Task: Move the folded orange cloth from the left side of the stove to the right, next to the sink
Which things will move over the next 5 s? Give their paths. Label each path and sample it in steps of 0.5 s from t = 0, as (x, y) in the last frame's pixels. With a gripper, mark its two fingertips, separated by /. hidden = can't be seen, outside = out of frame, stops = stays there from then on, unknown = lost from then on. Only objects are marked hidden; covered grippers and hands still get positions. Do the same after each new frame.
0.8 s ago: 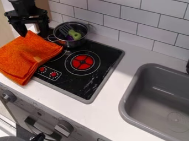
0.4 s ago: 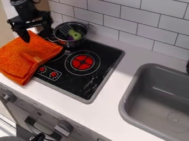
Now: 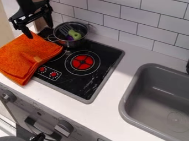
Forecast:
folded orange cloth: (25, 57) (25, 57) (25, 57) (25, 57) (27, 58) (29, 59) (31, 61) (42, 67) (53, 72) (70, 79) (77, 82)
green-handled grey spatula: (71, 32) (71, 32) (71, 32) (71, 32) (71, 32) (71, 32) (71, 32) (71, 32) (71, 32) (76, 30) hidden
black robot gripper: (32, 39)/(51, 28) (44, 41)/(61, 30) (33, 42)/(49, 33) (20, 41)/(29, 36) (20, 46)/(27, 43) (23, 54)/(29, 52) (27, 62)/(32, 60) (41, 69)/(46, 66) (54, 71)/(60, 69) (74, 80)/(80, 77) (84, 88)/(90, 85)

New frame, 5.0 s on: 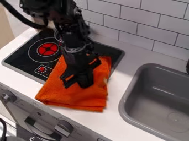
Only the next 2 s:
folded orange cloth: (77, 82) (81, 83) (84, 83) (80, 81) (79, 81)
black robot gripper: (84, 88)/(90, 85) (91, 89)/(97, 87) (92, 81)/(97, 78) (75, 63)/(89, 57) (56, 58)/(79, 48)

